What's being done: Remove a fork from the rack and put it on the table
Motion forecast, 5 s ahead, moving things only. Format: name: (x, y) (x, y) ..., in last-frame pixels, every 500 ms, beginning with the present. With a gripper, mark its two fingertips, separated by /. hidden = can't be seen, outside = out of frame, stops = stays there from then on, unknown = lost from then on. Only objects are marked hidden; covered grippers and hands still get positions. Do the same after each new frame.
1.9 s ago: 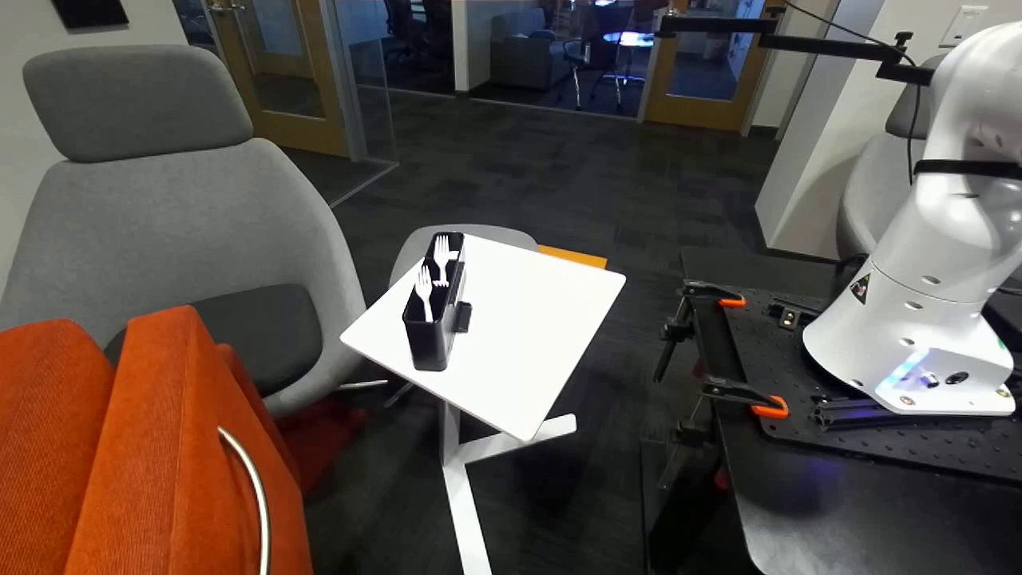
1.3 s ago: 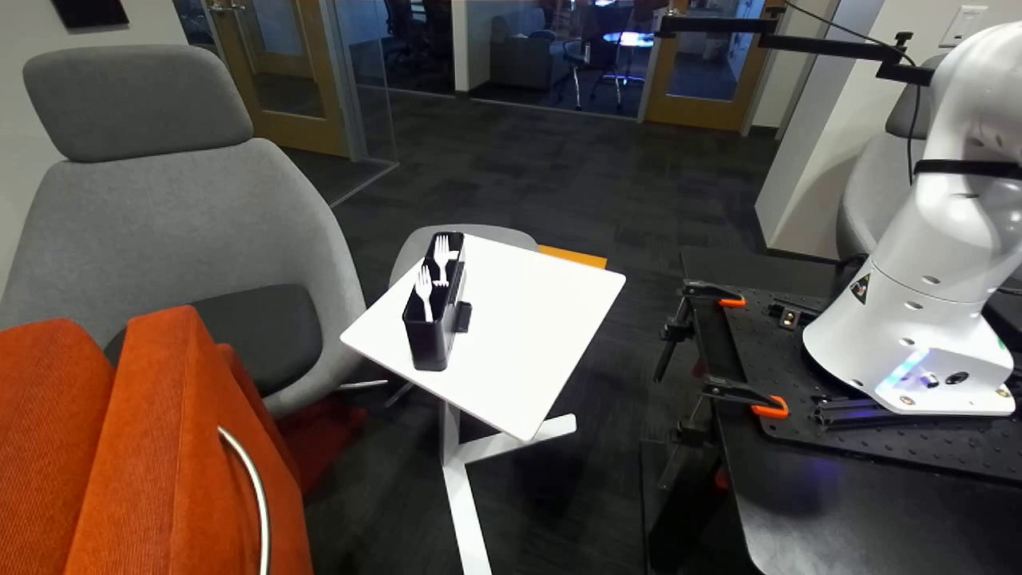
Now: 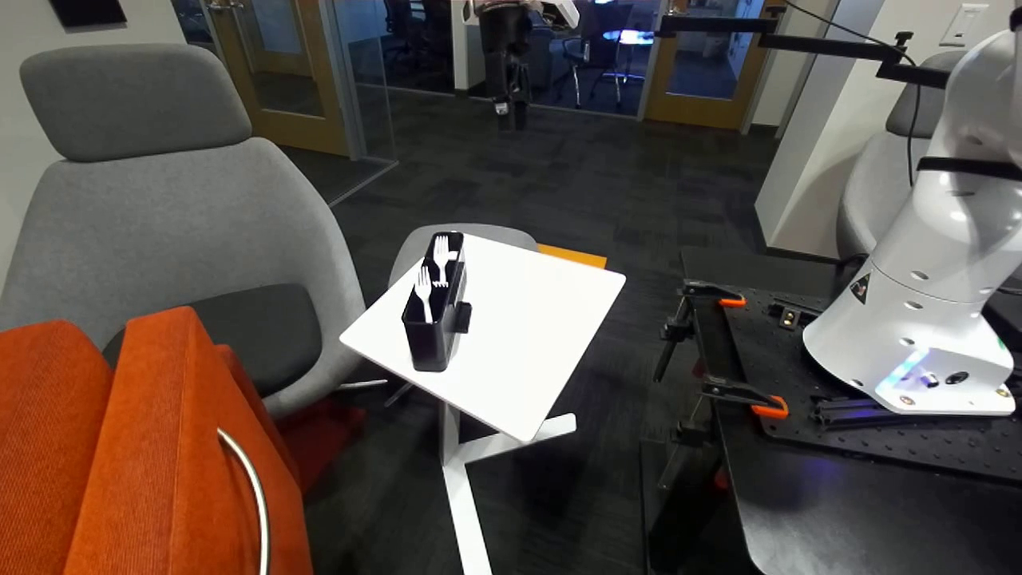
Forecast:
gripper: (521, 131)/(506, 131) (511, 131)/(496, 132) (482, 171)/(465, 178) (480, 205)/(459, 213) (475, 210)/(455, 217) (468, 221)/(450, 228) (458, 230)/(443, 235) (452, 233)/(438, 236) (446, 245)/(435, 248) (441, 250)/(438, 250) (437, 236)/(436, 236)

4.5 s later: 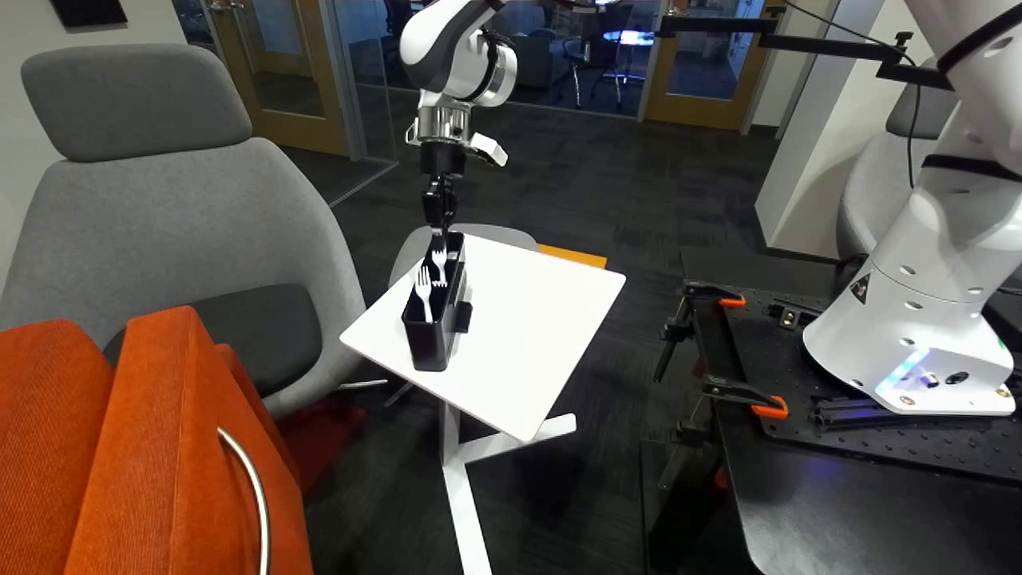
white plastic fork: (442, 273) (448, 264) (464, 244) (492, 205) (514, 206) (535, 207) (552, 211) (538, 232) (523, 254) (519, 271) (526, 282)
black cutlery rack: (436, 302) (438, 300) (450, 300) stops
gripper: (440, 249)/(438, 250) (437, 235)/(437, 235) (458, 207)/(458, 207) (491, 160)/(491, 160) (511, 156)/(511, 157) (516, 192)/(516, 193) (548, 200)/(547, 202) (539, 228)/(539, 229) (530, 236)/(530, 238) (519, 260)/(519, 262) (524, 250)/(524, 262)

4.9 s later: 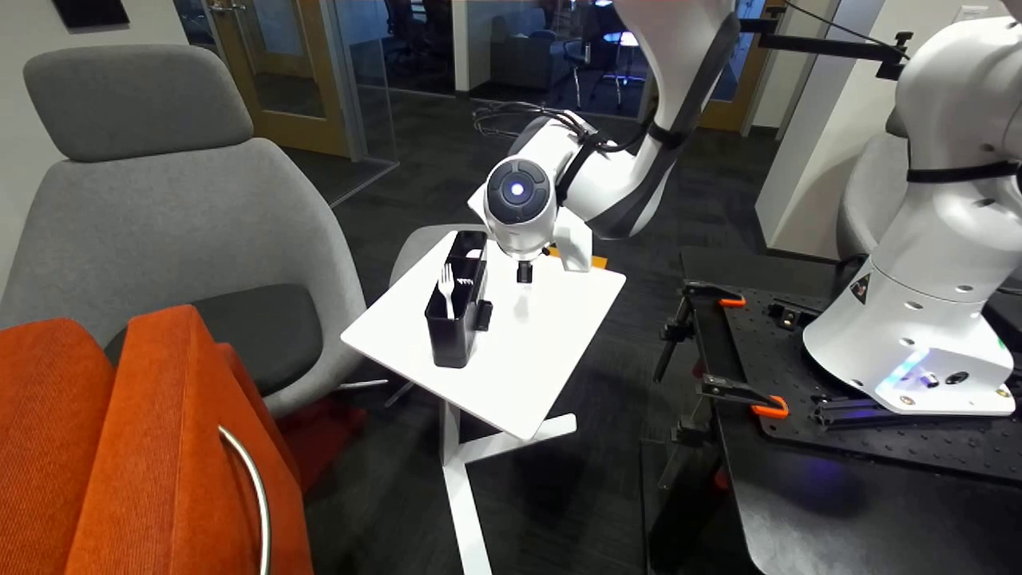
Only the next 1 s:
gripper: (525, 252)/(525, 261) (508, 224)/(509, 259) (511, 191)/(514, 233)

